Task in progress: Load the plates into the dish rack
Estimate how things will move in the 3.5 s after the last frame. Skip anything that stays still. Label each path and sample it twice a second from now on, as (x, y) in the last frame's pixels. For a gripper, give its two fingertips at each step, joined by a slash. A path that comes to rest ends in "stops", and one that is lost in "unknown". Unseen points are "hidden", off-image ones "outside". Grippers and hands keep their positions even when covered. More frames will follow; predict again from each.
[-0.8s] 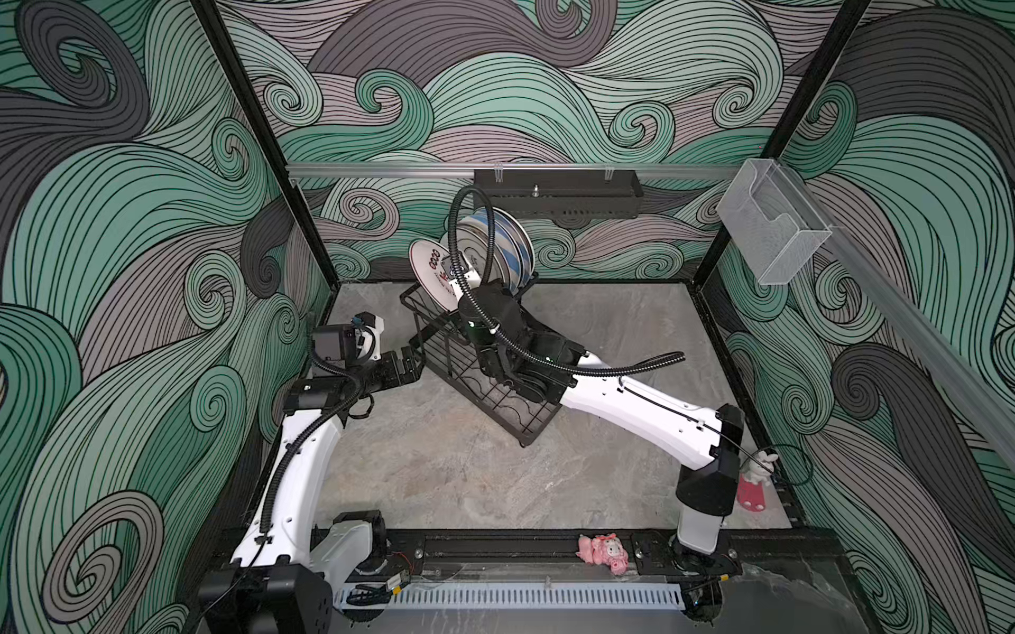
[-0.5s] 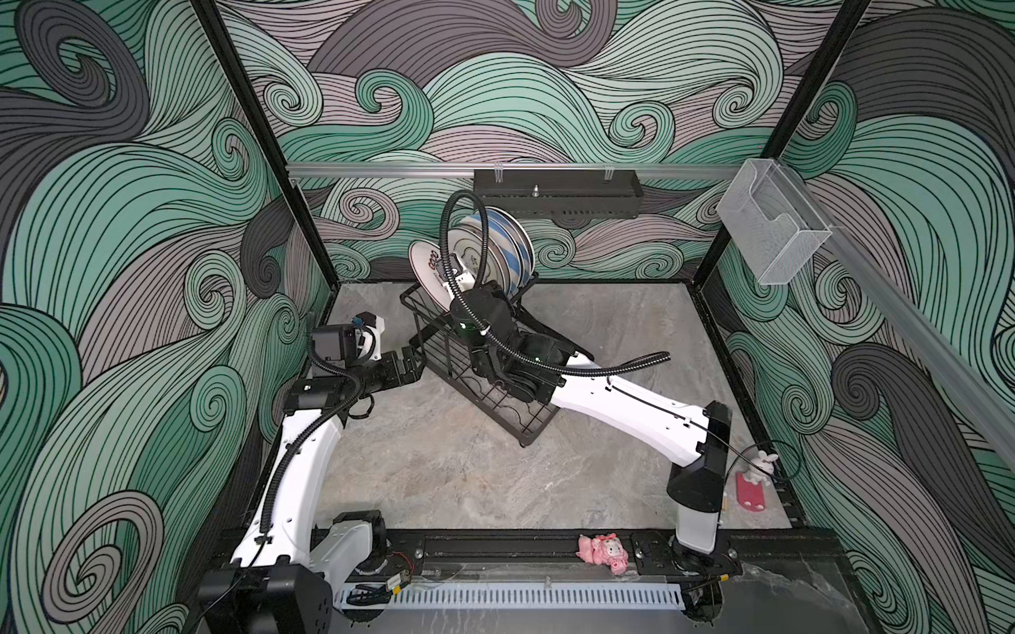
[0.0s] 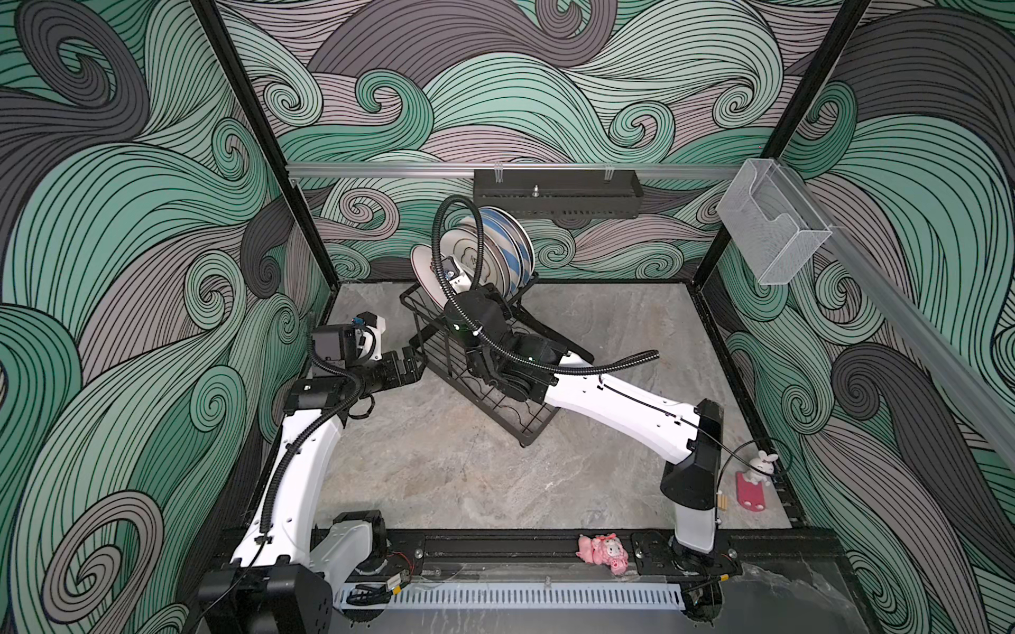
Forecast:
left gripper: (425, 369)/(422, 352) (425, 369)/(422, 352) (425, 369)/(422, 352) (417, 372)/(416, 355) (398, 393)/(393, 377) (398, 396)/(396, 382) (412, 398)/(410, 381) (414, 390)/(412, 372)
right gripper: (442, 303)/(449, 296) (436, 309)/(442, 303) (433, 308)/(445, 300) (473, 315)/(485, 304) (622, 362)/(625, 345) (642, 381)/(645, 365) (627, 388)/(630, 372) (624, 386)/(627, 367)

